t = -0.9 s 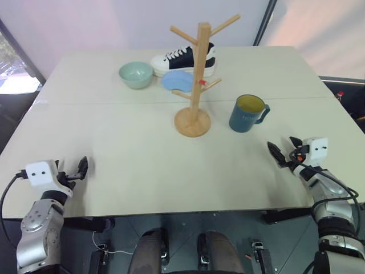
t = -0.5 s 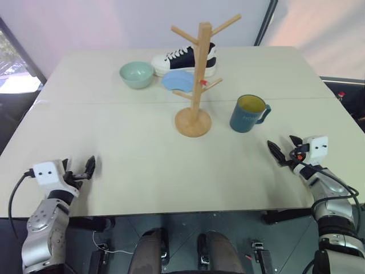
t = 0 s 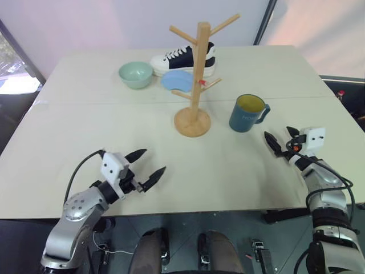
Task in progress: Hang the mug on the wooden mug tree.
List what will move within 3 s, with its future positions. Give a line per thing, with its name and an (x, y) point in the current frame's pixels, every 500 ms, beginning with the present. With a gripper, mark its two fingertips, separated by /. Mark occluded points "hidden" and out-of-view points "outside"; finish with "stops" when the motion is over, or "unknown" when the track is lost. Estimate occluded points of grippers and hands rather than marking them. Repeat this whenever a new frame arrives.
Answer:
teal mug with yellow interior: (248, 114) (248, 114) (244, 118) (240, 122) (218, 116) (202, 106) (198, 104)
left gripper: (147, 150)/(166, 167) (167, 148)/(183, 170) (164, 147)/(181, 169) (161, 145)/(178, 167) (149, 132)/(167, 153) (143, 117)/(162, 140) (145, 112)/(164, 137)
right gripper: (265, 131)/(286, 127) (257, 120)/(279, 115) (254, 119)/(269, 115) (251, 117)/(258, 115) (229, 102)/(231, 99) (213, 86)/(214, 83) (210, 84)/(211, 82)

